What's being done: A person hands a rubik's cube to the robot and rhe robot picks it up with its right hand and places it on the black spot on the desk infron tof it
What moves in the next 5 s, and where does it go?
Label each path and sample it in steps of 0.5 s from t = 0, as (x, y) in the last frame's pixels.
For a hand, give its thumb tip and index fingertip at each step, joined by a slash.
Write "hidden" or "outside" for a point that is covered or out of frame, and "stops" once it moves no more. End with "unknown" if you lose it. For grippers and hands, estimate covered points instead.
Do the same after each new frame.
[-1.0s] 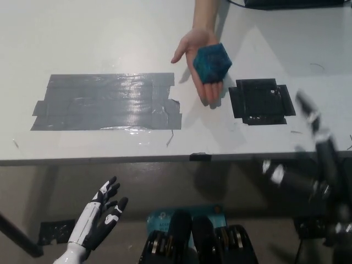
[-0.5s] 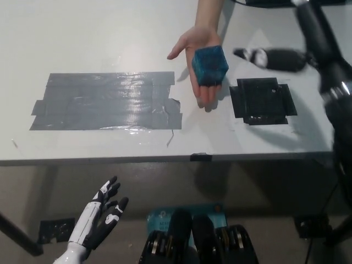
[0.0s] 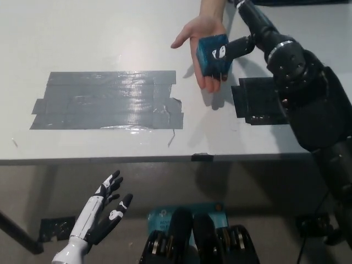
blue cube: (214, 56) (215, 57) (216, 54) (215, 56) (220, 54) (226, 53) (227, 49) (227, 48) (232, 35) (262, 7) (290, 24)
human hand: (172, 47)/(202, 89) (180, 50)/(206, 86) (181, 45)/(204, 83) (182, 45)/(202, 86) (186, 45)/(207, 85) (188, 44)/(210, 84) (190, 39)/(213, 80) (191, 40)/(214, 80) (192, 35)/(215, 69) (193, 22)/(211, 52) outside
left robot hand: (130, 195)/(119, 171) (131, 189)/(120, 164) (133, 186)/(123, 163) (133, 184)/(123, 161) (134, 182)/(124, 158) (134, 182)/(124, 159) (136, 182)/(125, 159) stops
right robot hand: (208, 55)/(227, 0) (207, 65)/(215, 20) (217, 62)/(212, 27) (216, 64)/(209, 29) (219, 63)/(212, 18) (226, 51)/(221, 3) (226, 71)/(219, 18) (220, 70)/(214, 19) (218, 43)/(219, 2) (254, 9)/(260, 0) (283, 25)/(296, 5)

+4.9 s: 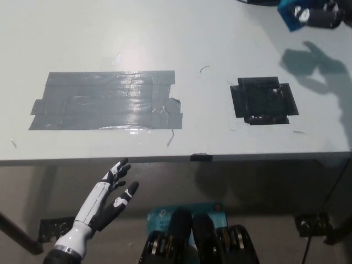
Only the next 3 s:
blue cube: (296, 11) (267, 66) (247, 86) (247, 86) (246, 86) (241, 87) (246, 86)
left robot hand: (137, 183)/(127, 158) (137, 182)/(127, 158) (136, 179)/(127, 156) (136, 180)/(127, 156) (135, 184)/(126, 161) (133, 203)/(123, 180) (131, 205)/(122, 183)
right robot hand: (289, 12)/(301, 0) (259, 69)/(274, 28) (249, 84)/(258, 42) (261, 68)/(279, 2) (264, 117)/(286, 38) (245, 220)/(268, 171) (244, 222)/(263, 174)

